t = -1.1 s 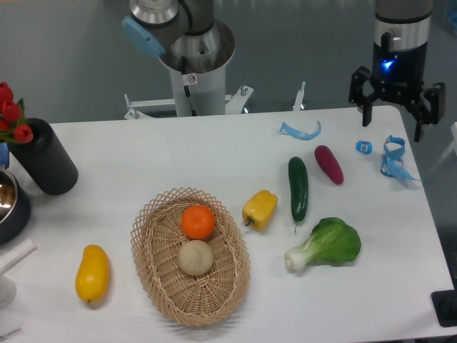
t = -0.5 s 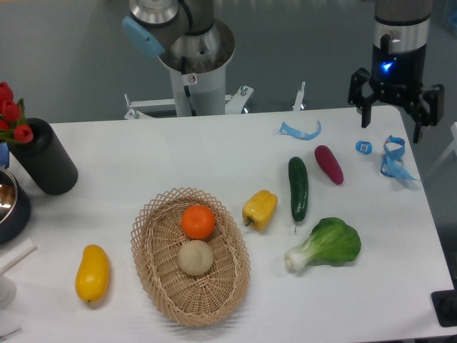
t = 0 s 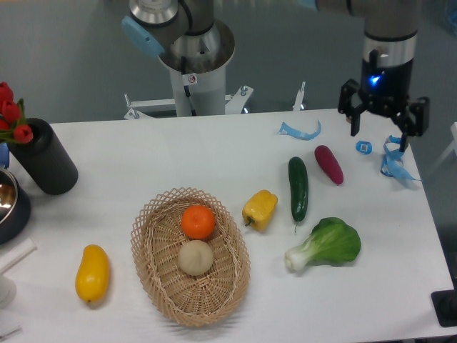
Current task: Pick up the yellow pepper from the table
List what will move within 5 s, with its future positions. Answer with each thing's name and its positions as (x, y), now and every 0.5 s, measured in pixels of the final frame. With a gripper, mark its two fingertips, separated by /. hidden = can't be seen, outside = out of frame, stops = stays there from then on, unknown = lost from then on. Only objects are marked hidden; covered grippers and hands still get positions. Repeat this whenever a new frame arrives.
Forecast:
yellow bell pepper: (260, 210) (260, 210) (260, 210) (260, 210) (260, 210) (260, 210) (260, 210) (260, 210) (259, 210) (273, 212) (306, 217)
black two-finger gripper: (354, 136)/(403, 151) (327, 150)/(373, 165) (293, 172)/(336, 187) (272, 186)/(312, 203) (258, 194)/(295, 214) (250, 191)/(284, 213) (245, 195)/(279, 217) (242, 197)/(275, 219) (244, 199)/(272, 218) (260, 203)/(286, 218) (291, 209)/(323, 221)

